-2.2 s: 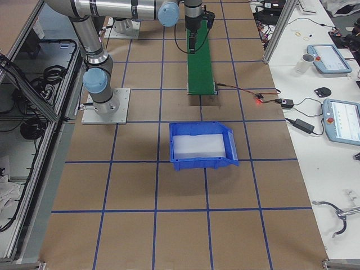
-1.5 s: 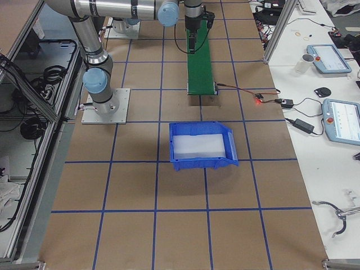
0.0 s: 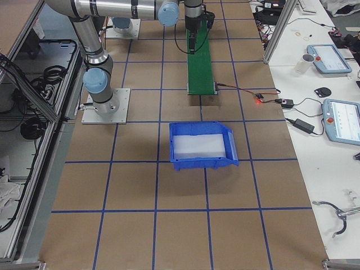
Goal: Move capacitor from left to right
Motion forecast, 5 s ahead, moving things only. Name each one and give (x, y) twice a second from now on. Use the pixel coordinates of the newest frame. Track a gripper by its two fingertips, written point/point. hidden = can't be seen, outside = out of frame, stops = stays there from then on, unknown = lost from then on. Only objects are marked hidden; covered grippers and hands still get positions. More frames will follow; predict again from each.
robot's left gripper: (201, 6)/(201, 8) (201, 10)/(201, 13) (201, 12)/(201, 14) (201, 13)/(201, 15) (199, 15)/(199, 18) (198, 16)/(198, 18) (197, 17)/(197, 19) (199, 13)/(199, 18) (199, 9)/(199, 15) stops

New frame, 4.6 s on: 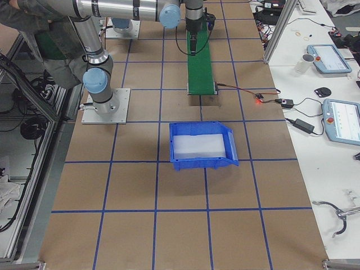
robot's left gripper: (199, 8)/(199, 15) (199, 6)/(200, 12) outside/(197, 3) outside stops
robot's right gripper: (194, 45)/(193, 56) (194, 46)/(193, 57) (194, 47)/(194, 58) (199, 54)/(198, 65) (203, 57)/(204, 69) (204, 59)/(205, 71) (202, 60)/(203, 72) (202, 62)/(203, 74) (202, 63)/(202, 75) stops

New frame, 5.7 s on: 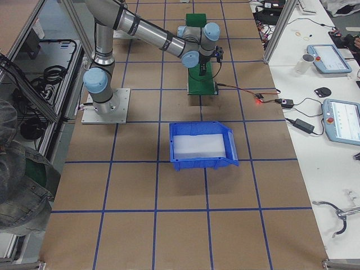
small dark cylindrical capacitor: hidden hidden hidden hidden hidden hidden (201, 70) (202, 73) (202, 73) (204, 73) (208, 77)
robot's right gripper: (200, 64)/(200, 75) (200, 64)/(200, 75) (200, 64)/(200, 75) (200, 64)/(200, 75) (200, 64)/(200, 75) (200, 64)/(200, 75) (200, 64)/(200, 76) (199, 66)/(200, 77) (199, 69)/(199, 76) (200, 69)/(200, 73) (204, 75)/(205, 79)

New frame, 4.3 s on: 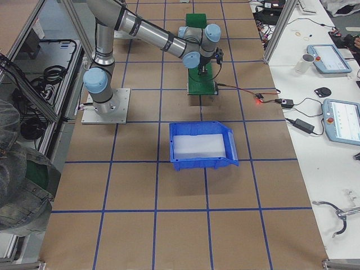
small dark cylindrical capacitor: (202, 73) (207, 75) (209, 90) (209, 108) (210, 121) (205, 136) (205, 141) (205, 146) (205, 149) stops
robot's right gripper: (199, 70)/(199, 74) (203, 72)/(203, 76) (206, 87)/(207, 91) (205, 107)/(206, 111) (205, 120)/(206, 125) (199, 134)/(200, 140) (197, 143)/(198, 148) (199, 143)/(200, 149) (205, 138)/(208, 151) (207, 134)/(211, 150) (210, 121)/(214, 136)

